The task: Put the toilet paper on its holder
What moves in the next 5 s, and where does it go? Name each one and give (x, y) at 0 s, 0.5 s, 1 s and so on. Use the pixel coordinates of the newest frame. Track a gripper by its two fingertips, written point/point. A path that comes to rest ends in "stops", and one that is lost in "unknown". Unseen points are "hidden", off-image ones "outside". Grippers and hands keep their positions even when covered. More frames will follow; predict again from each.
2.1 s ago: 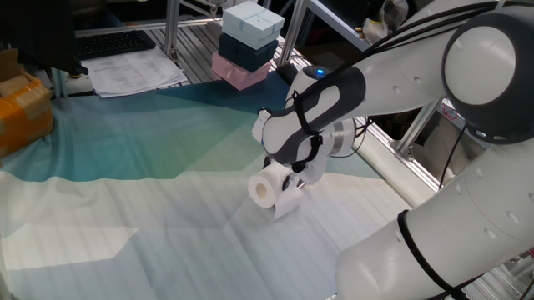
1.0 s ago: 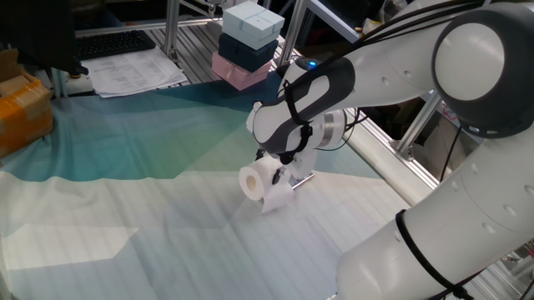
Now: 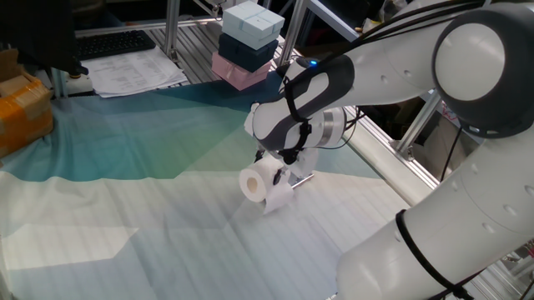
gripper: (273, 181)/(257, 167) (270, 185)/(255, 170) (266, 190)/(252, 174) (267, 190)/(253, 174) (267, 190)/(253, 174) (264, 186)/(250, 170) (266, 184)/(252, 168) (267, 182)/(253, 167) (269, 181)/(255, 166) (272, 178)/(258, 162) (275, 176)/(261, 161)

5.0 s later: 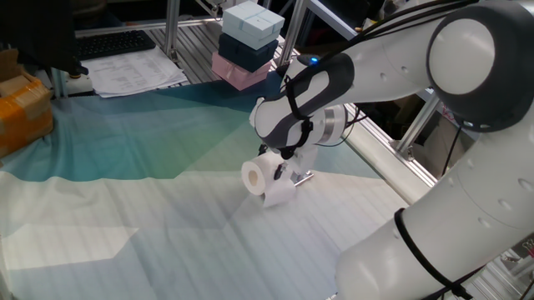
white toilet paper roll: (264, 172) (266, 172) (267, 171) (268, 170) (268, 170) (267, 170) (267, 169) (269, 171) (272, 173) (275, 173) (279, 170)
gripper: (275, 176)/(261, 161) (276, 176)/(263, 161) (277, 174)/(263, 160) (278, 173)/(264, 159) (277, 174)/(264, 159) (277, 174)/(264, 158) (276, 174)/(264, 158) (278, 175)/(266, 159) (282, 177)/(270, 162) stops

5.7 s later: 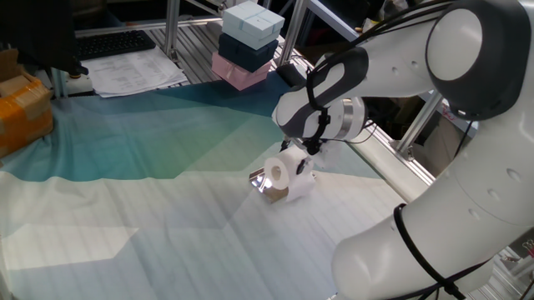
gripper: (296, 171)/(282, 157) (301, 169)/(287, 155) (301, 169)/(287, 154) (301, 169)/(287, 155) (301, 169)/(287, 155) (301, 169)/(287, 155) (303, 167)/(283, 146) (300, 162)/(278, 141) (298, 157)/(272, 140) stops

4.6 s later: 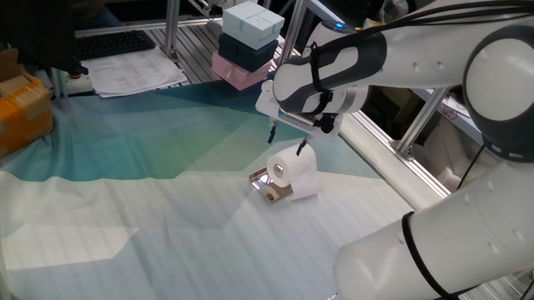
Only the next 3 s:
gripper: (298, 157)/(271, 140) (298, 157)/(271, 140) (298, 157)/(271, 140) (282, 148)/(282, 148) (279, 151)/(279, 151) (271, 155)/(271, 155) (260, 162)/(260, 162)

